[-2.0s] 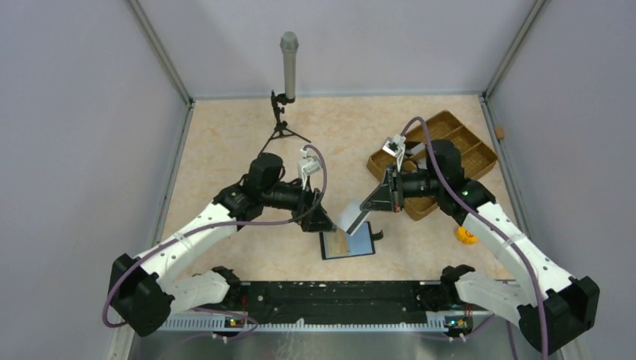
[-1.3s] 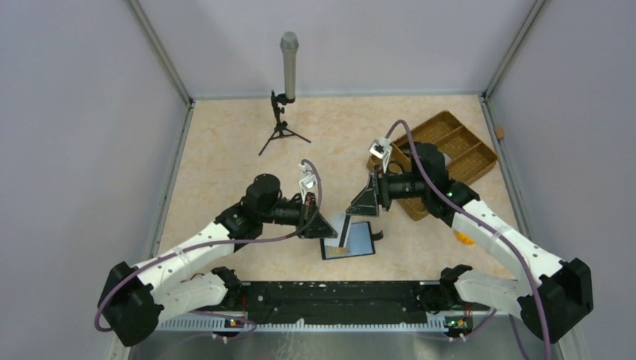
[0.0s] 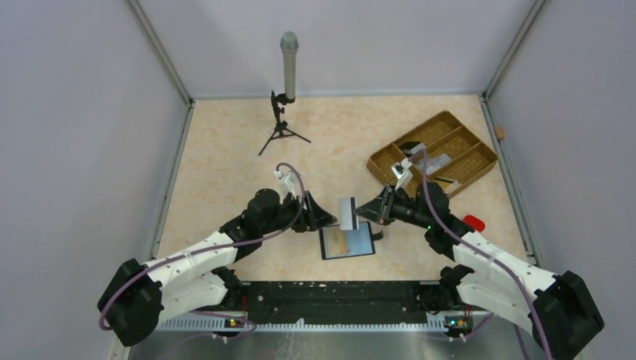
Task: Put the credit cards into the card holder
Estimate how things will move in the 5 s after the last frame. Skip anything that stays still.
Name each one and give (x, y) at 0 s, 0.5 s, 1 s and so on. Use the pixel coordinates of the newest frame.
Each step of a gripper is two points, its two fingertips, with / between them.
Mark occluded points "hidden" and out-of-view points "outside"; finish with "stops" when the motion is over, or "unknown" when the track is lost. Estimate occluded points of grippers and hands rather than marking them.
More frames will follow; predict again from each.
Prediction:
white card with black stripe: (348, 213) (354, 237) (352, 237) (351, 239) (350, 240) (347, 240) (341, 240) (345, 239) (344, 239) (339, 240) (337, 241)
robot's left gripper: (323, 220)/(336, 219) (314, 240)/(326, 236) (315, 242)/(324, 239) (320, 242)/(327, 240) (323, 242)/(329, 240) (324, 242)/(329, 240) (324, 242)/(329, 241) (323, 243)/(328, 241) (322, 244)/(328, 241) (319, 243)/(328, 240) (282, 207)/(307, 203)
robot's right gripper: (354, 210)/(354, 210) (359, 232)/(359, 232) (357, 233)/(357, 233) (356, 236)/(356, 236) (356, 238)/(356, 238) (355, 235)/(355, 235) (347, 238)/(347, 238) (349, 233)/(356, 233) (349, 237)/(354, 237) (337, 235)/(346, 233) (388, 179)/(408, 182)

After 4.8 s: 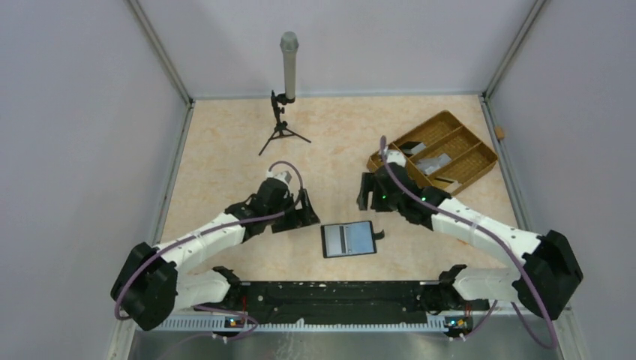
silver patterned credit card: (414, 148) (414, 148) (414, 148) (414, 148) (418, 146) (427, 141) (426, 141) (368, 193) (338, 238) stops
robot's left gripper: (295, 226)/(318, 220) (265, 193)/(292, 192) (264, 195)/(290, 195) (263, 195)/(290, 195) (264, 196)/(290, 196) (263, 195)/(290, 195) (272, 194)/(296, 198) (312, 209)/(325, 222) (328, 231)/(330, 235) (332, 242)/(332, 243) (328, 243)/(328, 243)
robot's right gripper: (359, 200)/(380, 200) (424, 164)/(437, 170) (438, 158)/(446, 163) (435, 158)/(441, 163) (435, 157)/(440, 160) (438, 155)/(438, 155) (442, 131)/(442, 131) (359, 188)/(359, 188) (335, 227)/(335, 227) (335, 228)/(335, 228) (344, 220)/(354, 214)

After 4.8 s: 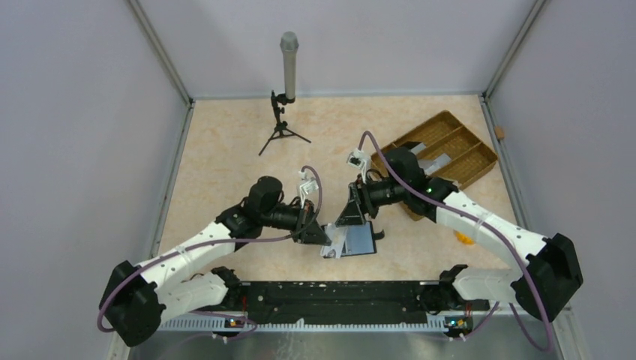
silver patterned credit card: (334, 241) (336, 241) (338, 241) (339, 242) (340, 243) (341, 243) (343, 242) (344, 240) (345, 238) stops
robot's left gripper: (331, 242)/(331, 242) (333, 242)/(333, 242) (338, 241)/(338, 241) (342, 242)/(342, 242) (345, 243)/(345, 243) (343, 244)/(343, 244) (344, 245)/(344, 245) (346, 240)/(346, 240) (348, 238)/(348, 238) stops
robot's right gripper: (336, 223)/(341, 215) (370, 223)/(385, 220) (382, 234)/(390, 233) (385, 231)/(385, 231) (387, 231)/(387, 231) (387, 231)/(387, 231) (387, 231)/(387, 231) (388, 232)/(389, 232) (389, 232)/(389, 232) (389, 234)/(389, 234) (385, 231)/(394, 230)

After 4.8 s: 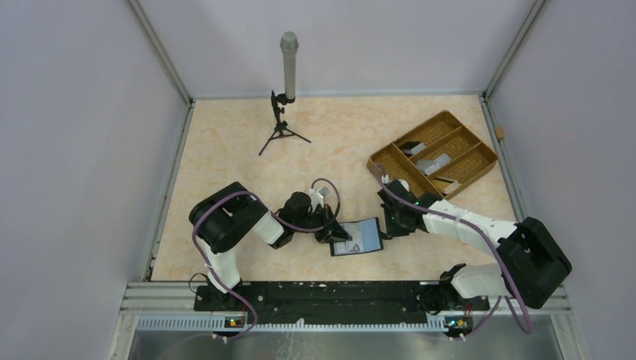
silver patterned credit card: (349, 238) (349, 238) (349, 238) (349, 238) (348, 238) (351, 238) (358, 237) stops
robot's left gripper: (352, 238)/(352, 238) (351, 238)/(351, 238) (351, 238)/(351, 238) (351, 238)/(351, 238) (349, 237)/(349, 237) (352, 238)/(352, 238) (358, 238)/(359, 237) (354, 233)/(363, 230) (347, 235)/(360, 232) (355, 238)/(367, 235) (361, 237)/(373, 233)
robot's right gripper: (389, 234)/(391, 234) (375, 235)/(386, 235) (374, 244)/(383, 245) (381, 243)/(381, 243) stops

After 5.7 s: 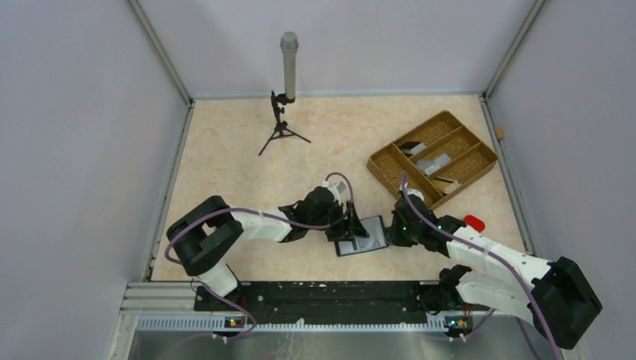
black card holder with blue sleeves: (360, 236) (355, 234) (349, 234) stops
robot's left gripper: (354, 238)/(368, 235) (338, 238)/(353, 235) (337, 236)/(352, 234) (340, 229)/(355, 227) (349, 231)/(362, 229) (345, 234)/(361, 231) (343, 234)/(359, 231) (345, 234)/(361, 231) (347, 233)/(363, 231) (345, 233)/(362, 232) (337, 230)/(356, 231)
robot's right gripper: (387, 239)/(387, 239) (379, 234)/(379, 234) (368, 234)/(368, 234) (365, 231)/(365, 231) (364, 232)/(364, 232) (365, 232)/(365, 232) stops

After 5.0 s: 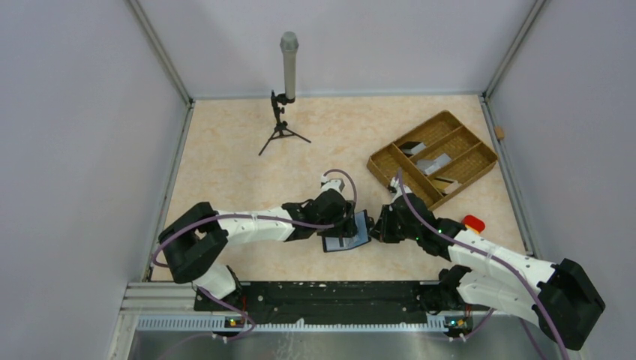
black card holder with blue sleeves: (347, 233) (347, 233) (347, 233) (346, 233) (342, 233) (331, 234) (328, 234) (329, 233) (339, 232) stops
silver patterned credit card: (356, 231) (356, 231) (355, 231) (354, 231) (350, 232) (340, 233) hidden hidden hidden hidden hidden
robot's left gripper: (337, 230)/(356, 231) (328, 229)/(348, 229) (312, 234)/(335, 233) (313, 227)/(337, 226) (319, 227)/(343, 224) (310, 238)/(324, 235) (311, 237)/(323, 234) (308, 232)/(324, 229) (310, 233)/(326, 231) (305, 234)/(327, 230) (283, 207)/(308, 202)
robot's right gripper: (370, 233)/(370, 233) (370, 234)/(370, 234) (370, 234)/(370, 234) (370, 234)/(370, 234) (364, 232)/(364, 232) (347, 236)/(347, 236) (336, 234)/(336, 234) (343, 228)/(343, 228) (368, 233)/(369, 233) (371, 221)/(393, 221) (408, 172)/(435, 177)

